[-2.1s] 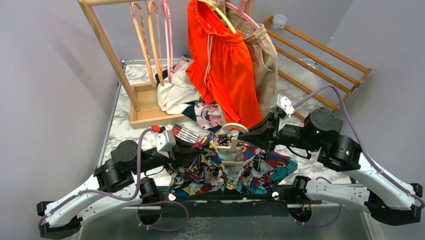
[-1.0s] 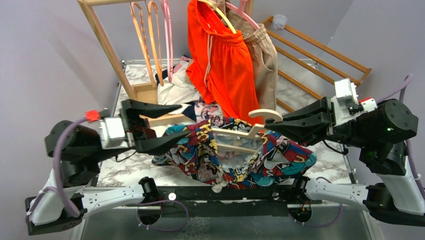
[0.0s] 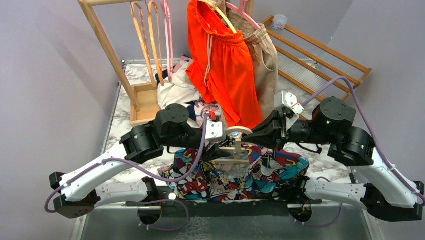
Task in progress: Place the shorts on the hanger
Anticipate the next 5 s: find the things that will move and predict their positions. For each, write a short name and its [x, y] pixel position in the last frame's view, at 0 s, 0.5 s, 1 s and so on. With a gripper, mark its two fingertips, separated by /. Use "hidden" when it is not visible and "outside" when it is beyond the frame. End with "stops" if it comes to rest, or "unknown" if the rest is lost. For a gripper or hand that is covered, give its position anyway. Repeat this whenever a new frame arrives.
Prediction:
comic-print shorts: [232, 171] [235, 172] [233, 169] [221, 158] [219, 152] [219, 150] [220, 148] [220, 148] [219, 151] [218, 152] [215, 151]
cream hanger: [236, 153] [235, 153] [226, 151] [211, 141] [209, 135] [209, 133] [209, 136] [208, 140] [202, 143] [198, 144] [194, 143]
robot's left gripper: [229, 139]/[230, 154] [231, 146]/[232, 155] [226, 149]/[226, 150] [208, 139]/[208, 140] [206, 133]/[207, 134] [207, 132]/[208, 133] [209, 137]/[210, 137] [211, 142]/[212, 142] [205, 144]/[206, 145] [201, 142]/[202, 143] [196, 141]/[196, 142]
robot's right gripper: [241, 137]/[242, 136] [239, 138]/[239, 138] [237, 144]/[238, 132] [238, 143]/[241, 129] [224, 144]/[229, 132] [225, 130]/[225, 130] [233, 109]/[233, 109] [216, 112]/[222, 106] [240, 119]/[250, 103] [248, 127]/[260, 115] [259, 120]/[272, 110]

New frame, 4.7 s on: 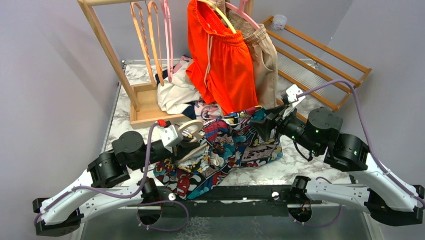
comic-print shorts: [216, 151] [214, 151] [213, 151] [215, 153] [219, 157] [223, 162] [227, 164] [231, 166] [234, 164] [234, 159] [234, 156]
cream hanger: [197, 143] [192, 143] [191, 143] [197, 146] [207, 149] [217, 153] [223, 153] [228, 151] [235, 148] [242, 141] [244, 137]
robot's left gripper: [200, 142]/[200, 143] [196, 142]/[196, 143] [195, 142]/[195, 143] [198, 144]/[198, 145] [202, 147]/[202, 148] [213, 155]/[213, 156] [222, 156]/[222, 157] [226, 152]/[226, 154] [210, 131]/[213, 149] [184, 122]/[191, 133] [189, 125]/[198, 131]
robot's right gripper: [251, 121]/[264, 110] [256, 123]/[268, 116] [259, 120]/[259, 120] [272, 110]/[272, 110] [266, 113]/[282, 102] [247, 139]/[251, 119] [230, 153]/[229, 134] [225, 143]/[225, 142] [233, 137]/[233, 136] [242, 131]/[242, 130] [243, 123]/[244, 123]

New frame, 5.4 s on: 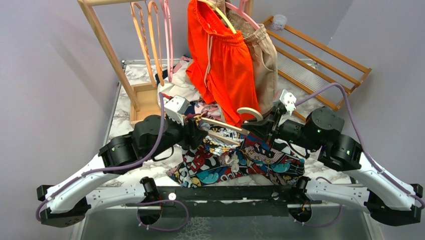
comic-print shorts: [235, 155] [235, 155] [235, 155] [235, 154] [235, 153] [234, 158] [238, 163] [236, 164] [232, 161] [224, 155] [220, 154]
cream hanger: [243, 135] [243, 136] [243, 136] [245, 137] [250, 139] [247, 143] [244, 150] [240, 149] [235, 143] [221, 138] [218, 136]
robot's left gripper: [195, 125]/[207, 131] [197, 127]/[203, 129] [206, 130]/[207, 131] [222, 142]/[222, 142] [212, 136]/[218, 153] [211, 116]/[216, 141] [234, 131]/[233, 154] [235, 140]/[234, 153] [230, 141]/[230, 142] [218, 138]/[218, 139] [213, 137]/[213, 138]
robot's right gripper: [242, 123]/[242, 123] [242, 123]/[242, 123] [241, 124]/[241, 123] [242, 124]/[242, 123] [247, 127]/[247, 126] [242, 133]/[242, 132] [240, 141]/[240, 140] [237, 141]/[237, 140] [239, 146]/[240, 128] [246, 137]/[250, 123] [260, 123]/[261, 121]

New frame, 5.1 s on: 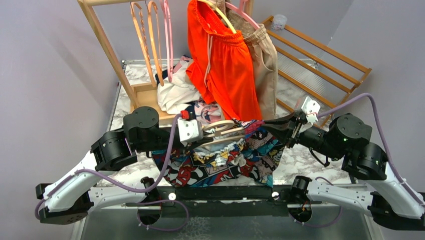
comic-print shorts: [219, 154] [219, 155] [222, 158] [228, 160] [233, 160] [236, 145] [240, 151] [247, 152] stops
cream hanger: [218, 135] [218, 137] [223, 143] [231, 144] [239, 142] [268, 126] [260, 125] [259, 125] [258, 125] stops
robot's left gripper: [213, 137]/[213, 138] [210, 136]/[210, 137] [220, 146]/[220, 147] [225, 145]/[225, 146] [224, 128]/[225, 148] [132, 100]/[145, 134] [156, 97]/[168, 127] [184, 110]/[189, 120] [169, 115]/[178, 131] [182, 127]/[182, 127] [169, 120]/[169, 120]
robot's right gripper: [261, 123]/[263, 121] [267, 129]/[275, 114] [238, 140]/[239, 122] [231, 149]/[230, 133] [233, 133]/[233, 132] [277, 113]/[277, 111] [257, 115]/[257, 114] [260, 115]/[260, 114] [257, 116]/[257, 115] [257, 116]/[257, 115] [253, 121]/[254, 120]

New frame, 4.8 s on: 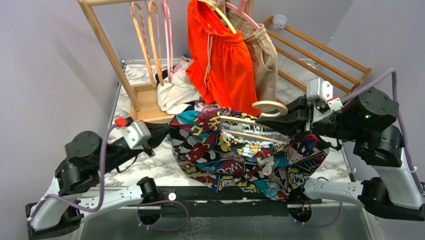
comic-print shorts: [247, 152] [245, 153] [243, 154] [244, 157] [245, 161] [245, 161] stops
cream hanger: [258, 127] [257, 131] [256, 135] [259, 137] [262, 135] [255, 134] [248, 134] [240, 135] [243, 133] stops
robot's left gripper: [176, 123]/[176, 124] [172, 114]/[172, 115] [170, 99]/[170, 99] [177, 114]/[180, 117] [148, 103]/[164, 124] [211, 111]/[218, 133] [218, 125]/[219, 138] [212, 110]/[217, 136] [203, 119]/[206, 131] [194, 117]/[201, 137] [215, 108]/[220, 136]
robot's right gripper: [255, 117]/[255, 116] [251, 123]/[251, 122] [250, 131]/[250, 130] [259, 132]/[259, 131] [258, 124]/[258, 123] [242, 123]/[243, 122] [243, 126]/[243, 126] [237, 128]/[237, 127] [240, 128]/[240, 127] stops

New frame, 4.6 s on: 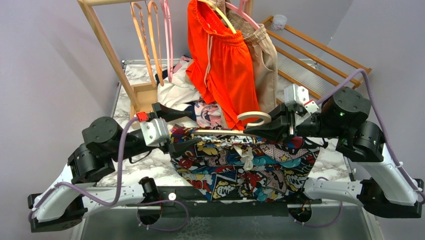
comic-print shorts: [244, 162] [242, 162] [240, 162] [236, 160] [233, 158] [231, 156] [228, 155] [228, 153] [230, 156] [232, 162] [230, 166]
cream hanger: [246, 135] [244, 134] [243, 133] [239, 131] [234, 128] [229, 125] [226, 124] [220, 125] [225, 132] [225, 144] [220, 155]
robot's left gripper: [193, 113]/[202, 137] [226, 113]/[229, 139] [236, 128]/[236, 137] [232, 130]/[232, 131] [219, 130]/[219, 131] [219, 126]/[220, 127] [217, 125]/[218, 126] [213, 124]/[213, 125] [217, 129]/[217, 130] [219, 145]/[219, 146] [214, 156]/[214, 157]
robot's right gripper: [244, 129]/[244, 128] [241, 130]/[241, 130] [239, 131]/[239, 130] [239, 139]/[239, 120] [250, 128]/[255, 110] [251, 119]/[255, 108] [259, 118]/[265, 106] [273, 122]/[279, 104] [250, 129]/[253, 107] [245, 146]/[245, 125] [249, 133]/[255, 116]

